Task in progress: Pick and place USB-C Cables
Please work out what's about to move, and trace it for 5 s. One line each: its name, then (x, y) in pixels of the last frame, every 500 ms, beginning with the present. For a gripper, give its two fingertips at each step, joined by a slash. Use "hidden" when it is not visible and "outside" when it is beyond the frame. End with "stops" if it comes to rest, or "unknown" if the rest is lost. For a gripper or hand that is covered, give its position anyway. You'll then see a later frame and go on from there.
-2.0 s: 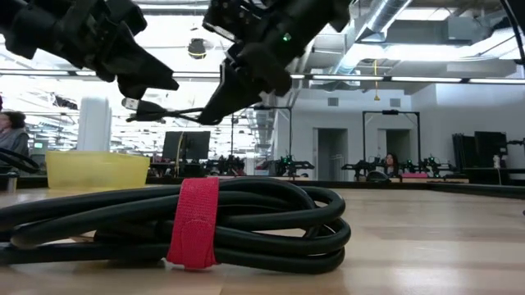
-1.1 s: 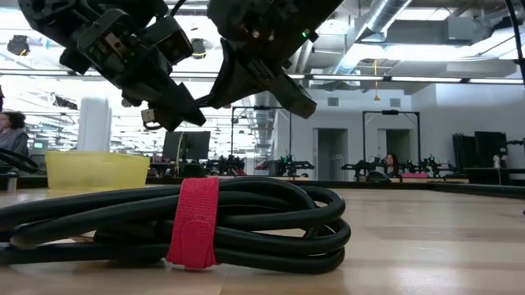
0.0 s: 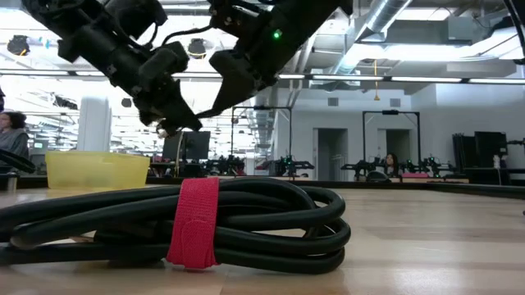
short black USB cable: (182, 121) (131, 113) (126, 139) (142, 155) (146, 157) stops
robot's left gripper: (200, 128)/(200, 127) (143, 118)/(143, 118) (123, 143)/(128, 143) (116, 144)/(128, 147) (146, 130)/(155, 130) (144, 146)/(149, 146) (146, 142)/(154, 142) (147, 141)/(156, 140) (148, 143)/(156, 142) (153, 153)/(160, 153) (156, 153)/(161, 152)
robot's right gripper: (215, 111)/(224, 106) (219, 131)/(228, 128) (237, 103)/(242, 110) (245, 96)/(248, 103) stops

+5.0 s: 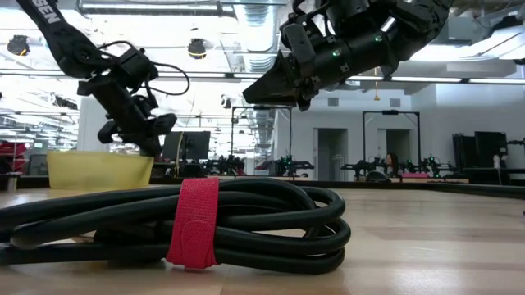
short black USB cable: (146, 158) (129, 145) (93, 149) (89, 176) stops
thin black cable bundle with red strap: hidden hidden hidden hidden hidden hidden hidden hidden (518, 188) (278, 78) (249, 88)
robot's left gripper: (156, 153)/(161, 152) (147, 128)/(148, 128) (116, 136)/(118, 136) (121, 138)/(128, 138) (184, 95)/(186, 89) (191, 53)/(189, 46) (242, 67)/(241, 61) (252, 60)/(251, 49) (256, 75)/(254, 64) (256, 69)/(253, 55) (254, 69)/(254, 59)
robot's right gripper: (243, 94)/(246, 100) (243, 93)/(246, 99) (242, 91)/(245, 98) (240, 83)/(243, 91) (254, 111)/(256, 118) (400, 171)/(403, 172) outside outside outside (282, 81)/(283, 82) (249, 94)/(250, 96)

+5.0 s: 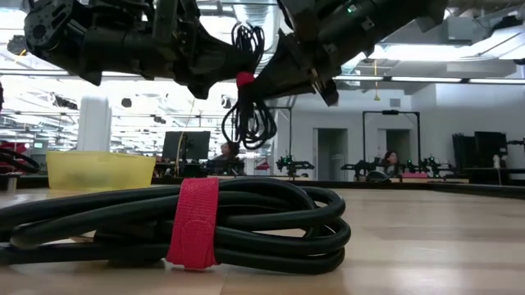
thin black cable bundle with red strap: (249, 88) (249, 93) (248, 106) (256, 102) (261, 105) (240, 123) (200, 126) (154, 133) (108, 141) (110, 147) (113, 154)
robot's left gripper: (254, 69)/(254, 59) (254, 68)/(254, 68) (253, 91)/(253, 91) (261, 90)/(261, 90) (268, 83)/(268, 83) (254, 119)/(254, 119) (188, 114)/(188, 114) (144, 103)/(145, 103) (125, 132)/(127, 133) (122, 142)/(128, 146) (106, 133)/(112, 138)
robot's right gripper: (249, 94)/(250, 96) (248, 92)/(254, 98) (258, 99)/(273, 105) (285, 121)/(299, 125) (299, 112)/(312, 116) (299, 130)/(310, 131) (301, 152)/(309, 149) (296, 150)/(303, 147) (284, 147)/(291, 146) (292, 151)/(298, 150) (287, 112)/(293, 123)

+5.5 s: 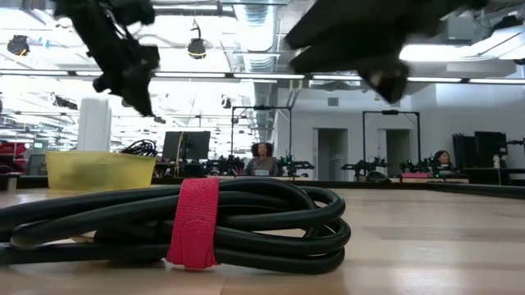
thick black cable bundle with red strap: (174, 226) (178, 224) (183, 222) (203, 171) (215, 21) hidden hidden (190, 29) (167, 70) (144, 110) (121, 151)
robot's left gripper: (146, 116)/(151, 116) (152, 65)/(147, 54) (138, 52)/(129, 40) (147, 67)/(133, 52) (186, 47)/(178, 28) outside outside (193, 29)/(193, 26) (168, 108)/(169, 108) (130, 113)/(132, 113) (126, 145)/(127, 145)
robot's right gripper: (291, 44)/(296, 70) outside/(270, 66) (283, 216)/(284, 228) (239, 180)/(244, 181) (226, 16)/(231, 20) outside outside (201, 40)/(225, 58) (279, 145)/(302, 144) (267, 142)/(290, 142) (246, 141)/(267, 142)

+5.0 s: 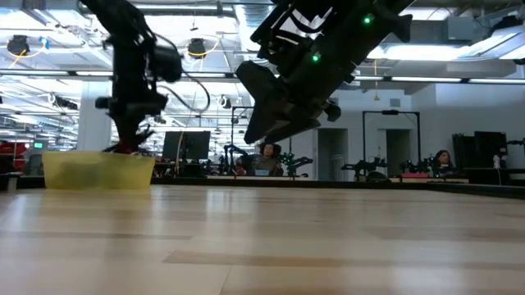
thick black cable bundle with red strap: (121, 151) (104, 161) (94, 167) stops
robot's left gripper: (126, 145)/(127, 145) (110, 161)/(111, 162) (110, 136)/(119, 140) (171, 81)/(177, 71) (162, 11)/(160, 1) (157, 47)/(157, 46) (154, 57)/(154, 57) (141, 45)/(141, 45) (139, 36)/(139, 36) (137, 27)/(137, 27) (138, 35)/(138, 35)
robot's right gripper: (246, 141)/(267, 142) (249, 143)/(269, 143) (250, 144)/(270, 143) (207, 107)/(224, 116) (233, 12)/(237, 25) (290, 65)/(290, 67) (322, 52)/(322, 52) (362, 44)/(362, 44) (380, 36)/(380, 37) (406, 21)/(405, 22) (425, 13)/(424, 14)

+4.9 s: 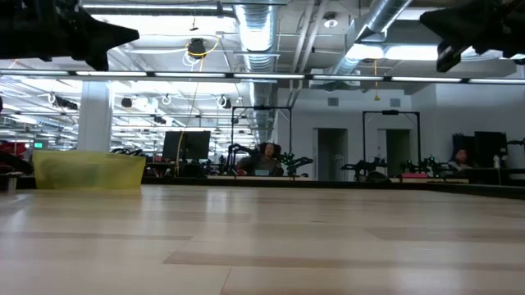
robot's left gripper: (138, 34)/(138, 34) (139, 41)/(139, 41) (139, 50)/(139, 50) (120, 48)/(120, 48) (131, 60)/(131, 60) (132, 66)/(132, 66) stops
robot's right gripper: (421, 17)/(421, 18) (427, 25)/(426, 26) (425, 49)/(424, 50) (432, 46)/(431, 47) (438, 54)/(435, 56) (439, 64)/(435, 66) stops

